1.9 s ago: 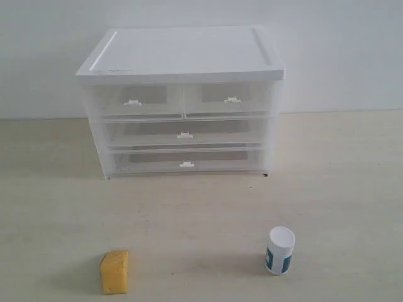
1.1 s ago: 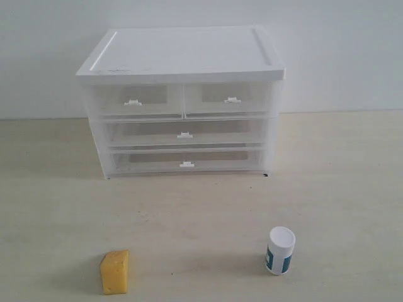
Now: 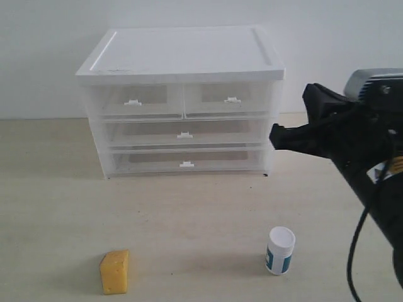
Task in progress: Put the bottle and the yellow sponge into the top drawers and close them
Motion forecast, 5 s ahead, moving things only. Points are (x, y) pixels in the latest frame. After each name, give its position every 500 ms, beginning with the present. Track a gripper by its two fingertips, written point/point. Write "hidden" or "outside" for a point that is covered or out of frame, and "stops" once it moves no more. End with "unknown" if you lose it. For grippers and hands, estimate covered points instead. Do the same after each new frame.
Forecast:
small clear plastic drawer: (229, 99) (229, 99) (229, 99) (229, 99) (229, 99) (229, 99) (232, 107) (237, 120) (237, 124) stops
robot's right gripper: (309, 89)/(309, 89) (244, 119)/(259, 117) (213, 117)/(254, 114) (211, 105)/(250, 105) (215, 98)/(254, 98) (226, 99)/(243, 99) (230, 114)/(248, 112) (232, 143)/(252, 140) (228, 152)/(249, 150) (209, 170)/(266, 160) (207, 193)/(247, 178)

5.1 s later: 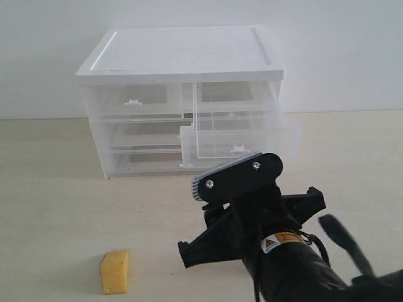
white bottle with teal label: hidden hidden (280, 251) hidden (280, 251) hidden (278, 257) (269, 233) (239, 177) (237, 99) (229, 89)
robot's right gripper: (215, 201)/(247, 188) (208, 288)/(219, 272) (324, 279)/(324, 277) (266, 258)/(305, 227) (253, 255)/(289, 227) (259, 262)/(288, 236) (266, 257)/(283, 241) (264, 234)/(280, 215) (238, 201)/(244, 170) (236, 103)/(245, 79) (232, 88)/(239, 79)

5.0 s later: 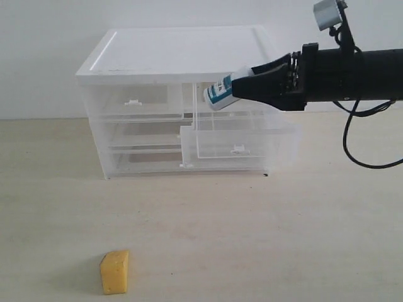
white bottle with teal label: (229, 89) (232, 87) (237, 93) (224, 108) (224, 122) (220, 123) (219, 124) (214, 128) (212, 131) (220, 130) (234, 137)
robot's right gripper: (232, 88)/(239, 79) (233, 81)/(241, 86) (238, 86)/(248, 87) (222, 97)/(238, 92) (224, 55)/(244, 49) (201, 111)/(201, 111) (231, 112)/(232, 112) (248, 96)/(248, 96) (211, 109)/(211, 108) (229, 104)/(229, 104) (254, 94)/(254, 93)

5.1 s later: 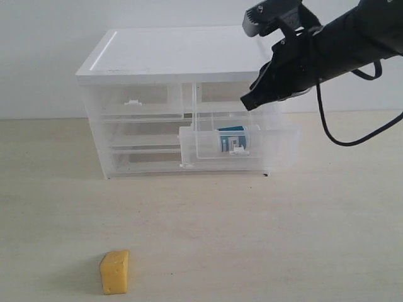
white bottle with teal label: (236, 138) (236, 138) (236, 138) (235, 134) (235, 118) (232, 103) hidden (230, 97) stops
small clear plastic drawer: (236, 126) (236, 126) (236, 126) (235, 123) (233, 112) (230, 103) (228, 100) stops
robot's right gripper: (255, 88)/(255, 88) (258, 116)/(258, 116) (245, 170)/(245, 170) (237, 139)/(237, 139) (231, 118)/(231, 117) (233, 96)/(233, 96) (230, 73)/(230, 73) (245, 68)/(245, 68) (354, 94)/(354, 93) outside outside

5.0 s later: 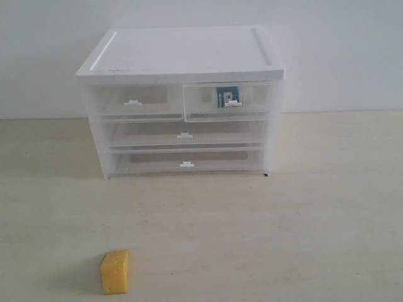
robot's left gripper: outside outside outside outside outside outside outside (27, 122)/(30, 122) (96, 127)/(98, 128) (97, 124)/(136, 133) (98, 129)/(131, 137)

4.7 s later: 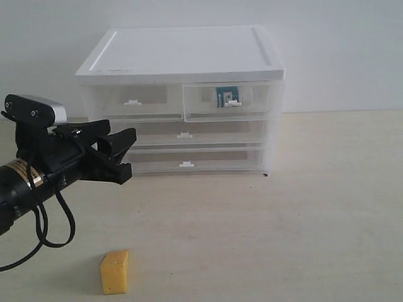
small clear plastic drawer: (136, 101) (136, 101) (136, 101) (136, 101) (136, 101) (136, 101) (135, 101) (134, 102) (129, 112) (125, 122) (123, 127)
robot's left gripper: (108, 126)/(133, 135) (99, 116)/(135, 122) (105, 117)/(145, 122) (104, 99)/(145, 100) (110, 98)/(150, 100) (110, 106)/(148, 107) (120, 99)/(140, 99) (120, 100)/(138, 101) (116, 117)/(135, 118) (110, 139)/(131, 141) (92, 144)/(145, 147)

